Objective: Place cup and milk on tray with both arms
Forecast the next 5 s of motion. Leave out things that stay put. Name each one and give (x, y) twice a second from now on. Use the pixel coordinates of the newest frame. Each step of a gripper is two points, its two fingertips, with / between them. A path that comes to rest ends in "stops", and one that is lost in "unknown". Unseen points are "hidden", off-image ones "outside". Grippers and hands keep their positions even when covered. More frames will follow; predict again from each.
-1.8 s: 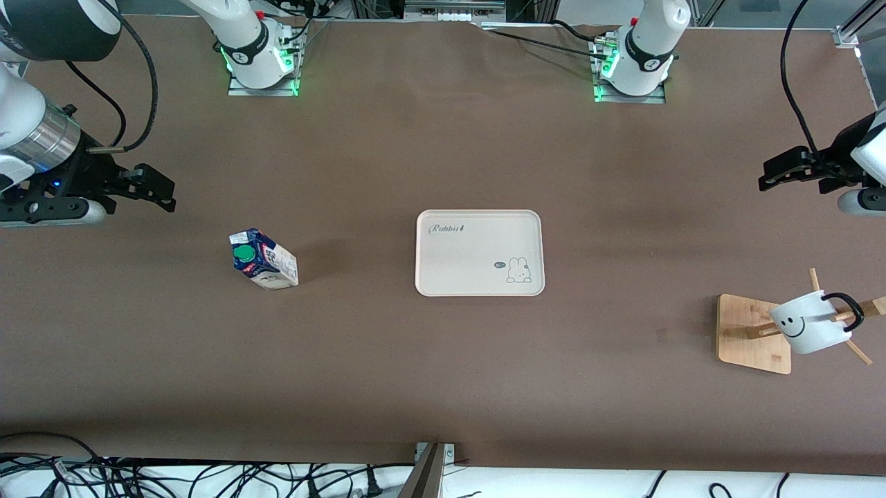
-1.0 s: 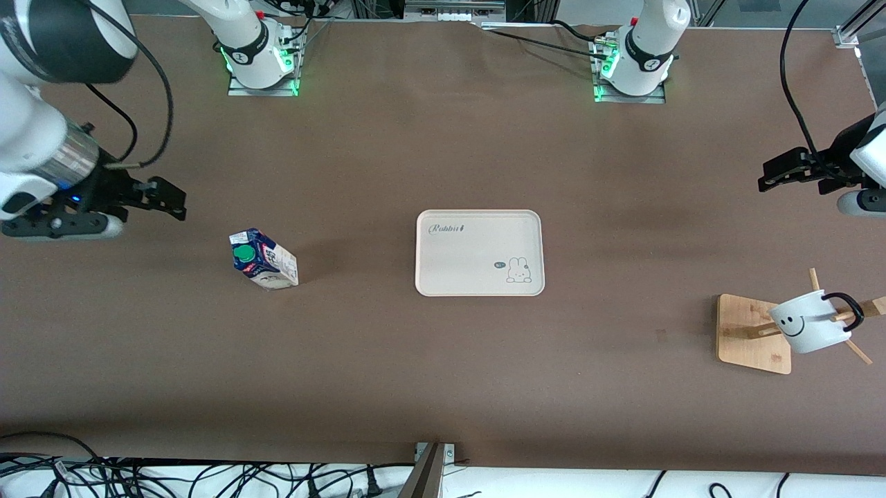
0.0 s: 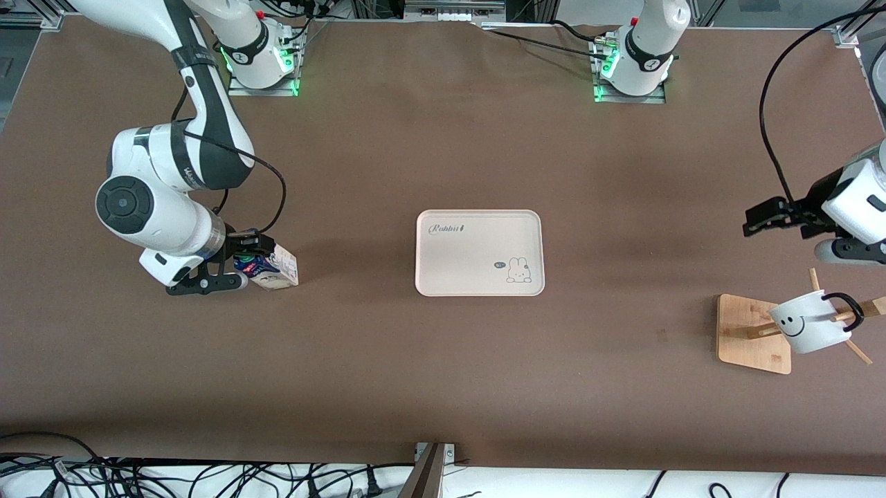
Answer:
blue and white milk carton: (264, 259) (264, 259) (286, 263) (399, 242) (431, 238) stops
robot's left gripper: (745, 230)/(798, 233) (730, 276)/(780, 278) (723, 291)/(769, 290) (736, 282)/(777, 277) (746, 275)/(783, 267) (751, 288)/(789, 278) (751, 308)/(789, 298) (764, 325)/(803, 313) (778, 332)/(817, 320) (789, 338)/(830, 326) (792, 340)/(827, 329)
robot's right gripper: (222, 256)/(265, 252) (232, 249)/(265, 246) (266, 246)/(281, 245) (387, 220)/(403, 220) (422, 220)/(438, 220) (430, 224)/(446, 224) (417, 228)/(458, 231) (341, 241)/(387, 250) (163, 213)/(212, 218) (128, 176)/(179, 179) (126, 174)/(178, 177)

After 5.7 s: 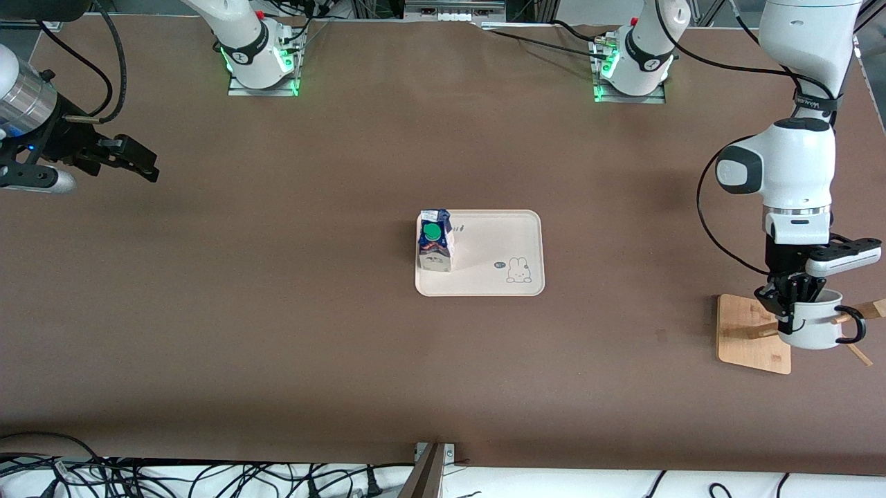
white smiley mug: (815, 321) (803, 322) (781, 322) (709, 296) (669, 260) (630, 242) (591, 233) (563, 229) (528, 227) (518, 233) (524, 243)
robot's left gripper: (786, 333)/(788, 332) (775, 334)/(777, 334) (750, 332)/(752, 332) (676, 298)/(678, 298) (643, 245)/(645, 245) (608, 229)/(610, 230) (569, 220)/(571, 221) (531, 220)/(533, 221) (504, 214)/(505, 215) (494, 221)/(496, 222) (501, 237)/(503, 238)

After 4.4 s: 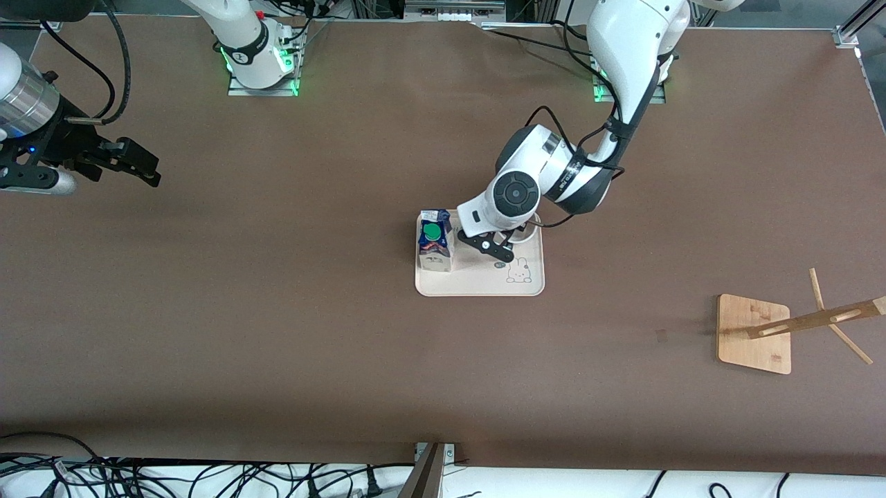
white smiley mug: (516, 230) (523, 242) (525, 246) (521, 249) stops
robot's left gripper: (494, 217)/(495, 218) (501, 235)/(503, 236) (502, 240)/(504, 241) (494, 242)/(505, 248) (486, 227)/(521, 243) (552, 203)/(599, 219) (685, 217)/(738, 219) (721, 209)/(772, 206) (719, 201)/(770, 199) (750, 177)/(806, 177) (759, 178)/(814, 177)

